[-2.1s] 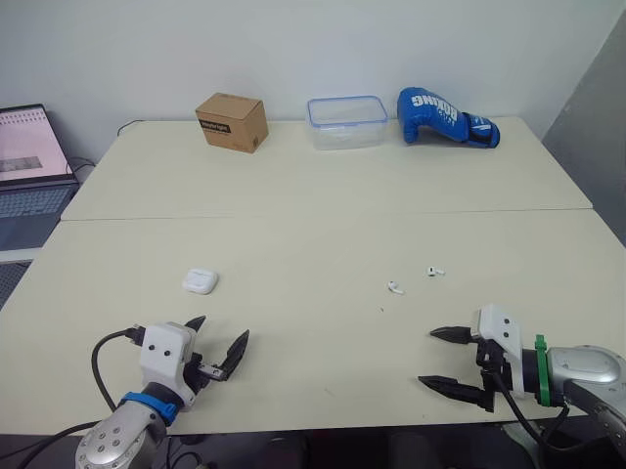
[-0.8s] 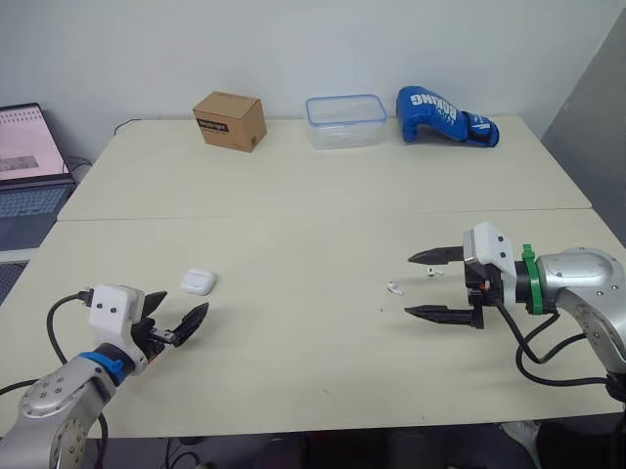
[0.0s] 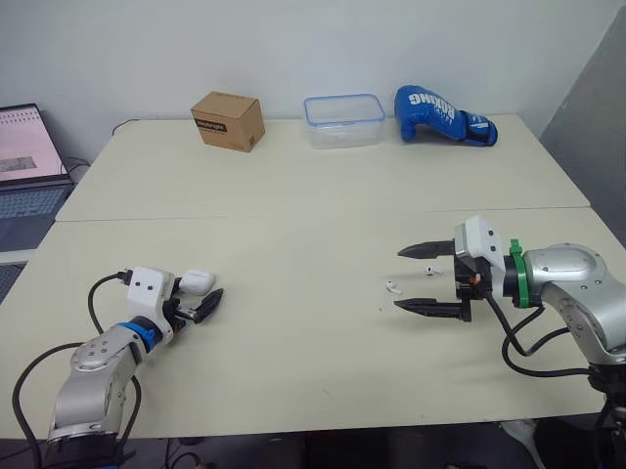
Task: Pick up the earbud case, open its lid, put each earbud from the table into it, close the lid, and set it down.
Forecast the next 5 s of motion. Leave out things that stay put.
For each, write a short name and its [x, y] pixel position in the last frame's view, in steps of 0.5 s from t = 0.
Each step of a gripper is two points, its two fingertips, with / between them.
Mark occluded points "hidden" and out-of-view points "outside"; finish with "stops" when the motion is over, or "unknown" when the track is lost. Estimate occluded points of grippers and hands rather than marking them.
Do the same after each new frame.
white earbud case: [200, 281] [200, 281] [206, 281] [263, 257] [319, 232] [363, 234] [376, 225] [373, 225] [375, 223] [372, 224] [374, 230]
left gripper: [184, 278]/[223, 288] [187, 277]/[226, 286] [197, 276]/[226, 282] [258, 244]/[279, 266] [319, 213]/[332, 249] [370, 213]/[373, 255] [382, 201]/[381, 246] [379, 201]/[379, 246] [382, 200]/[381, 245] [377, 199]/[379, 256] [330, 213]/[334, 263]
right gripper: [397, 254]/[393, 303] [397, 253]/[392, 301] [396, 255]/[392, 303] [392, 246]/[385, 278] [387, 236]/[377, 252] [377, 234]/[367, 237] [361, 234]/[350, 235] [363, 232]/[354, 234] [367, 233]/[360, 234] [365, 234]/[357, 236] [367, 242]/[360, 247]

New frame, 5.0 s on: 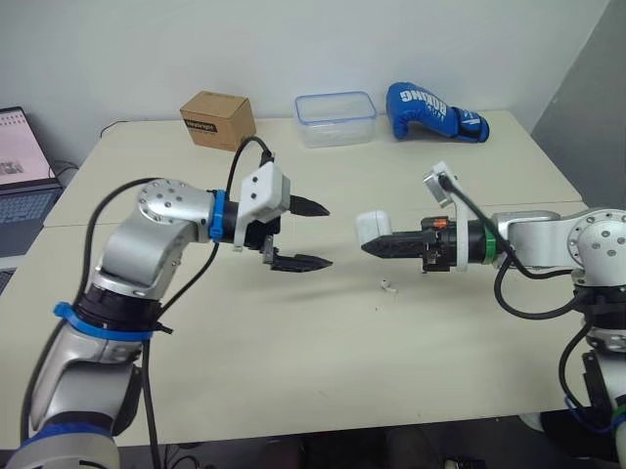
white earbud case: [374, 230] [368, 271] [358, 271] [354, 267] [353, 267] [353, 268] [352, 267] [334, 258] [324, 250] [325, 246] [331, 251]
left gripper: [330, 213]/[334, 263] [325, 231]/[330, 269] [343, 245]/[345, 271] [346, 254]/[347, 281] [345, 254]/[348, 279] [345, 256]/[349, 275] [343, 255]/[348, 273] [325, 249]/[330, 266] [313, 244]/[320, 260] [313, 241]/[322, 257] [319, 246]/[327, 263]
right gripper: [367, 242]/[360, 247] [372, 262]/[364, 286] [362, 260]/[355, 284] [359, 256]/[353, 279] [358, 256]/[352, 281] [358, 257]/[352, 283] [353, 253]/[348, 289] [350, 238]/[346, 275] [347, 230]/[342, 261] [342, 229]/[335, 257] [339, 231]/[332, 258]

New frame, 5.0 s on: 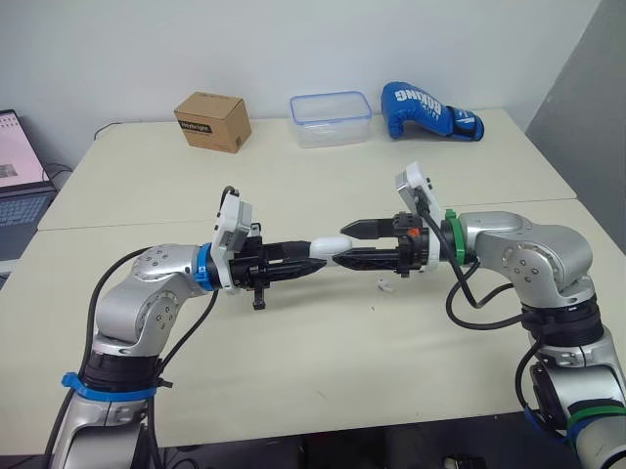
white earbud case: [331, 251] [328, 250] [321, 248] [307, 239] [305, 236] [308, 238] stops
white earbud: [384, 285] [384, 285] [384, 285] [384, 285] hidden hidden [384, 285] [387, 286] [396, 291] [404, 299] [405, 302]
left gripper: [319, 246]/[327, 263] [316, 247]/[324, 263] [309, 248]/[317, 264] [296, 240]/[305, 255] [295, 238]/[303, 253] [298, 239]/[306, 254] stops
right gripper: [339, 231]/[332, 258] [335, 226]/[327, 252] [347, 200]/[337, 225] [372, 208]/[363, 237] [381, 263]/[373, 292] [381, 267]/[375, 295] [381, 273]/[376, 293] [386, 279]/[382, 291] [394, 285]/[392, 299] [399, 293]/[399, 311] [398, 289]/[397, 311]

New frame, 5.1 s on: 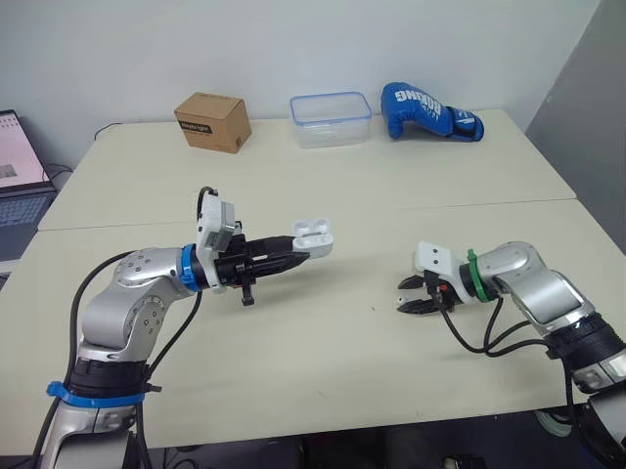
white earbud case: [312, 239] [312, 238] [314, 237] [317, 239] [318, 241] [318, 241] [318, 241] [317, 241] [317, 237] [316, 227] [326, 217]
white earbud: [405, 302] [405, 302] [405, 302] hidden hidden hidden hidden hidden hidden [372, 246] [359, 201]
left gripper: [301, 239]/[310, 254] [301, 239]/[310, 254] [304, 238]/[313, 253] [306, 240]/[315, 255] [308, 242]/[316, 257] [308, 243]/[317, 258] [308, 243]/[317, 258] [308, 243]/[317, 258] [307, 239]/[316, 253] [305, 229]/[315, 241] [316, 219]/[326, 232]
right gripper: [397, 287]/[396, 310] [405, 283]/[410, 307] [403, 288]/[407, 313] [401, 292]/[406, 315] [400, 294]/[406, 316] [400, 295]/[404, 316] [400, 296]/[403, 314] [401, 299]/[403, 310] [393, 281]/[392, 289] [370, 234]/[363, 240] [364, 187]/[354, 191]

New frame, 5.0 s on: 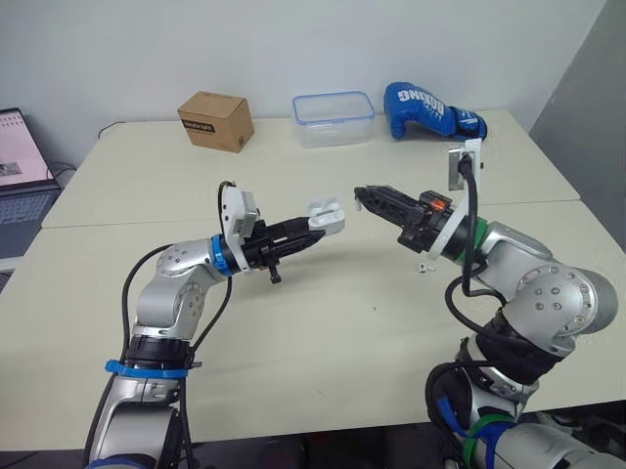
white earbud case: [326, 217] [339, 207] [351, 197] [357, 190] [359, 185] [358, 187] [356, 191] [355, 185] [352, 180] [348, 175] [341, 181]
white earbud: [359, 201] [353, 195] hidden hidden hidden hidden [345, 184] [343, 184] [341, 181] [339, 178] [333, 185]
left gripper: [316, 219]/[326, 232] [330, 209]/[340, 222] [340, 200]/[352, 213] [345, 193]/[357, 207] [345, 189]/[358, 202] [345, 191]/[357, 204] [346, 194]/[356, 207] [345, 189]/[356, 202] [341, 184]/[352, 197] [337, 180]/[348, 192] [330, 186]/[342, 199]
right gripper: [364, 187]/[354, 191] [358, 183]/[348, 188] [347, 179]/[338, 183] [343, 176]/[334, 180] [343, 174]/[334, 178] [347, 171]/[338, 175] [351, 171]/[342, 173] [356, 173]/[345, 176] [370, 171]/[355, 177] [385, 168]/[365, 177] [397, 181]/[381, 194]

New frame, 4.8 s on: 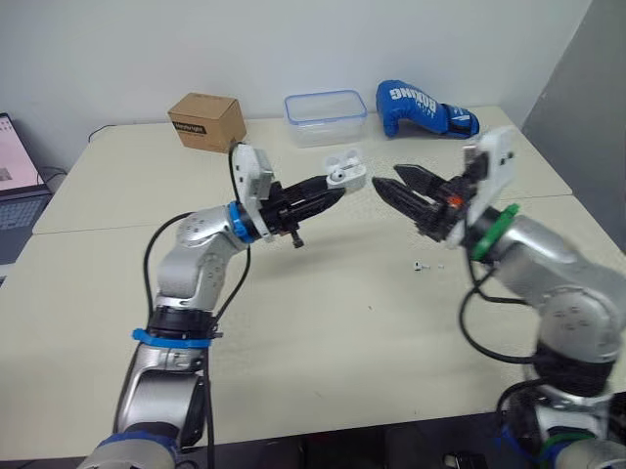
white earbud case: [345, 172] [335, 195] [325, 218] [322, 228] [320, 226] stops
white earbud: [337, 176] [327, 198] [317, 221] [313, 230] [312, 228] stops
white earbud: [422, 267] [422, 267] [422, 267] [422, 267] [422, 267] [422, 267] hidden [423, 281] [428, 291] [430, 298] [430, 298]
left gripper: [335, 177]/[346, 190] [324, 199]/[335, 213] [313, 221]/[323, 236] [310, 230]/[320, 245] [309, 228]/[319, 243] [308, 227]/[319, 242] stops
right gripper: [393, 167]/[372, 178] [404, 203]/[394, 219] [414, 238]/[417, 261] [417, 254]/[424, 278] [415, 256]/[422, 280] [414, 256]/[419, 279] [415, 262]/[418, 275] [419, 274]/[421, 283] [424, 286]/[427, 294] [426, 285]/[429, 305] [426, 289]/[429, 302]

